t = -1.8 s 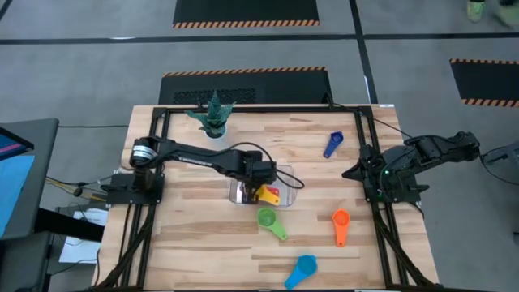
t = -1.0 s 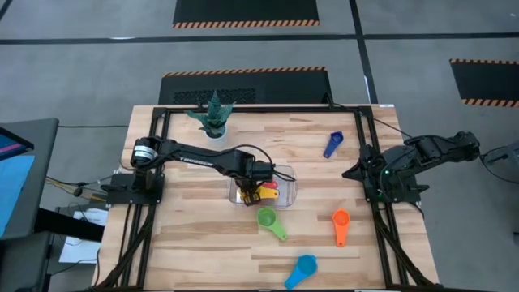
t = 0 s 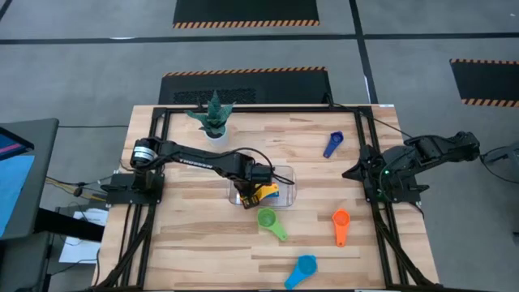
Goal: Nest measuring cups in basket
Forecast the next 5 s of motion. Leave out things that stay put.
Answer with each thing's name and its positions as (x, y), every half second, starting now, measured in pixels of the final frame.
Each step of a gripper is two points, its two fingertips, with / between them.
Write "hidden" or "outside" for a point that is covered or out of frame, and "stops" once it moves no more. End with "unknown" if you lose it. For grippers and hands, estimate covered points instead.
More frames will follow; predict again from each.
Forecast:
robot's left gripper: (247, 185)/(249, 190) (242, 180)/(244, 186) (252, 221)/(253, 230) (263, 270)/(265, 279) (274, 249)/(275, 255) (265, 231)/(265, 236) (265, 225)/(264, 233) (267, 217)/(267, 226) stops

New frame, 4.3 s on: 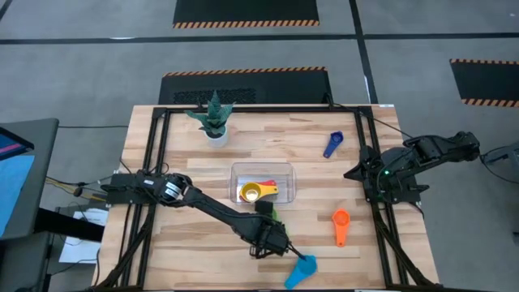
yellow measuring cup: (257, 191) (257, 190) (257, 189) (256, 188) (261, 180) (262, 180) hidden hidden (262, 180) (262, 180) hidden
robot's left gripper: (267, 222)/(265, 230) (269, 217)/(268, 224) (269, 217)/(269, 224) (265, 223)/(265, 226) (261, 227)/(261, 227) (251, 184)/(251, 184) (266, 175)/(266, 175) (263, 190)/(263, 190) (258, 184)/(258, 184) stops

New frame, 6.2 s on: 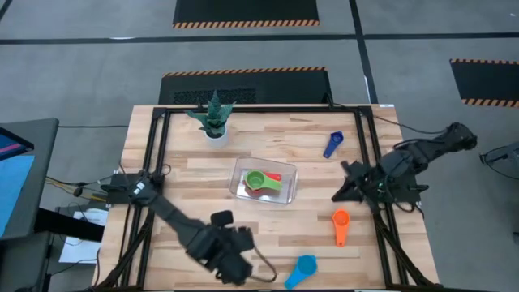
green measuring cup: (261, 181) (261, 181) (261, 181) (261, 181) (260, 182) (255, 184) (251, 187) stops
red measuring cup: (262, 180) (262, 180) (262, 180) (262, 180) (260, 182) (255, 184) (251, 187) stops
clear plastic basket: (264, 180) (264, 180) (264, 180) (263, 180) (262, 181) (257, 184) (252, 186) stops
robot's left gripper: (237, 239)/(238, 248) (203, 238)/(203, 240) (205, 200)/(205, 200) (225, 175)/(225, 175) (238, 183)/(238, 183) (241, 195)/(241, 195) (213, 190)/(213, 190) (187, 233)/(187, 233) (214, 261)/(214, 261) (243, 254)/(243, 254) (243, 254)/(243, 254)
robot's right gripper: (333, 203)/(332, 201) (309, 227)/(309, 225) (289, 203)/(290, 202) (275, 172)/(276, 172) (274, 181)/(274, 180) (274, 186)/(274, 185) (304, 181)/(304, 180) (342, 219)/(342, 219) (318, 250)/(318, 249) (295, 252)/(295, 251) (302, 261)/(302, 251)

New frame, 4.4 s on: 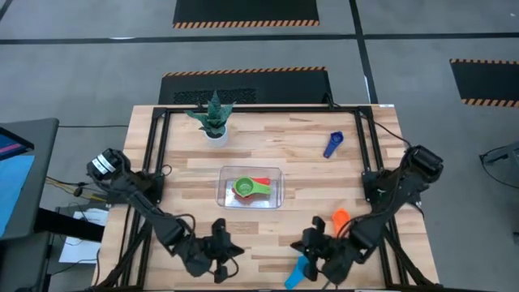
light blue measuring cup: (302, 270) (302, 270) (302, 270) (302, 270) (302, 270) (303, 268) (306, 260) (303, 250) (299, 247) stops
robot's right gripper: (292, 248)/(292, 248) (303, 263)/(302, 255) (307, 266)/(306, 255) (307, 265)/(307, 256) (308, 270)/(308, 265) (307, 268)/(307, 264) (302, 252)/(302, 248) (289, 252)/(289, 249) (293, 248)/(295, 244) (291, 241)/(295, 234) (291, 243)/(297, 232)

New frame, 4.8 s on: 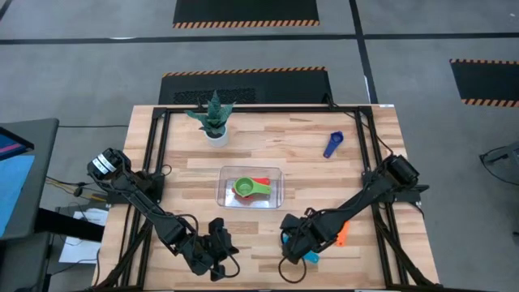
light blue measuring cup: (298, 247) (298, 247) (298, 247) (297, 246) (288, 223) (272, 186) (257, 159) (250, 173) (252, 185) stops
robot's right gripper: (290, 241)/(296, 230) (294, 239)/(300, 228) (295, 243)/(301, 232) (295, 242)/(300, 234) (291, 233)/(291, 233) (275, 167)/(276, 167) (251, 149)/(251, 148) (247, 164)/(247, 164) (245, 180)/(245, 180) (241, 178)/(241, 178) (243, 176)/(243, 176)

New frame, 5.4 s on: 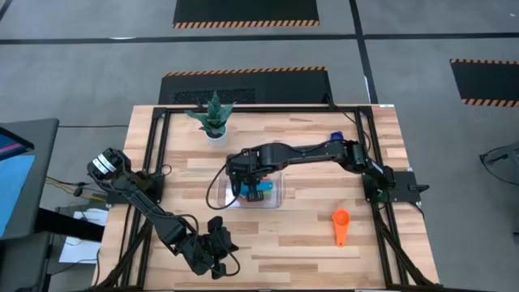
robot's left gripper: (238, 249)/(238, 249) (238, 249)/(238, 249) (238, 249)/(238, 249) (238, 249)/(238, 249) (238, 250)/(238, 250) (238, 249)/(238, 249) (236, 250)/(236, 250) (245, 238)/(245, 238) (253, 231)/(253, 231) (249, 243)/(249, 243) (246, 248)/(246, 248)
robot's right gripper: (245, 181)/(245, 181) (244, 182)/(244, 182) (245, 183)/(245, 181) (245, 184)/(245, 181) (248, 186)/(248, 177) (269, 189)/(270, 182) (290, 184)/(292, 178) (336, 176)/(339, 171) (343, 198)/(347, 195) (343, 212)/(344, 212) (357, 217)/(357, 217)

